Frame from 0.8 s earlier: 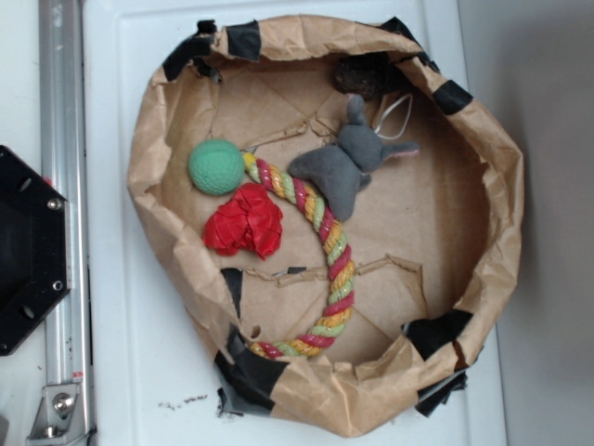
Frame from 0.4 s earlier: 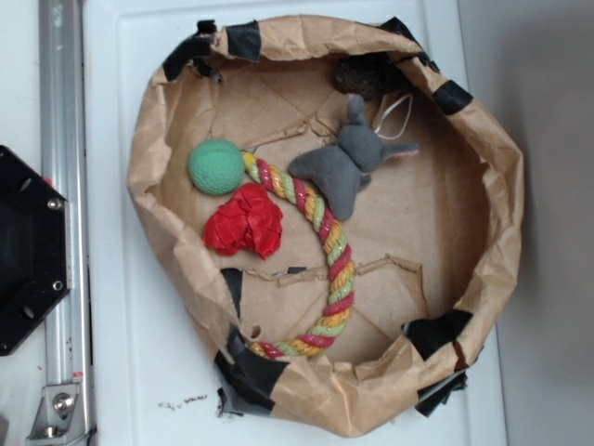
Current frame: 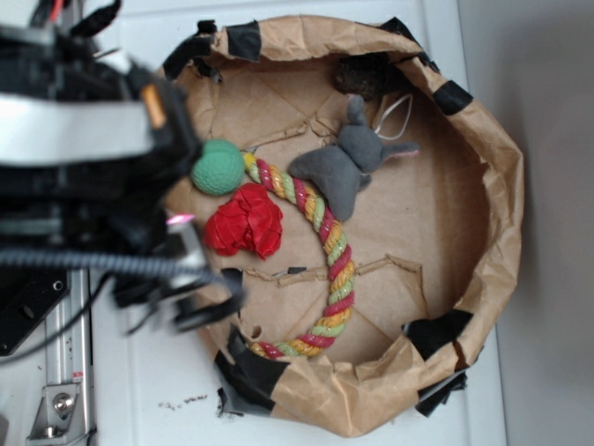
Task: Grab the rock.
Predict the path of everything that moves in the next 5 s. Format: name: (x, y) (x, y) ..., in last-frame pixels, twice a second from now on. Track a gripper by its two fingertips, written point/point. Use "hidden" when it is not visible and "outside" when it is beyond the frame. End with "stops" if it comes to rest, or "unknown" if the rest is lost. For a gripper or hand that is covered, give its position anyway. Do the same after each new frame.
gray plush bunny: (345, 162) (346, 159) (348, 155) (349, 153) (349, 153) (348, 159) (346, 164) (346, 164) (341, 167) (327, 175) (322, 175)
robot's right gripper: (139, 122)/(181, 251) (287, 113)/(361, 193) (331, 90)/(400, 149) (325, 52)/(392, 110) (325, 52)/(392, 110) (312, 48)/(390, 96) (314, 28)/(395, 71) (327, 27)/(406, 68) (335, 58)/(408, 102) (312, 76)/(381, 123) (298, 56)/(367, 102)

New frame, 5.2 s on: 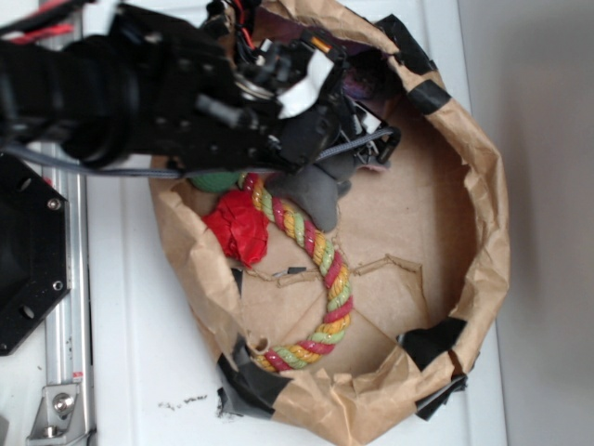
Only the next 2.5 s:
gray plush bunny: (322, 174) (331, 165) (330, 167) (321, 173) (276, 193) (288, 181)
crumpled red paper: (236, 227) (237, 227) (236, 227) (235, 228) (228, 236) (228, 236)
robot's right gripper: (302, 49)/(370, 96) (324, 39)/(390, 84) (341, 34)/(405, 80) (348, 40)/(401, 77) (294, 85)/(327, 152) (304, 109)/(319, 197)

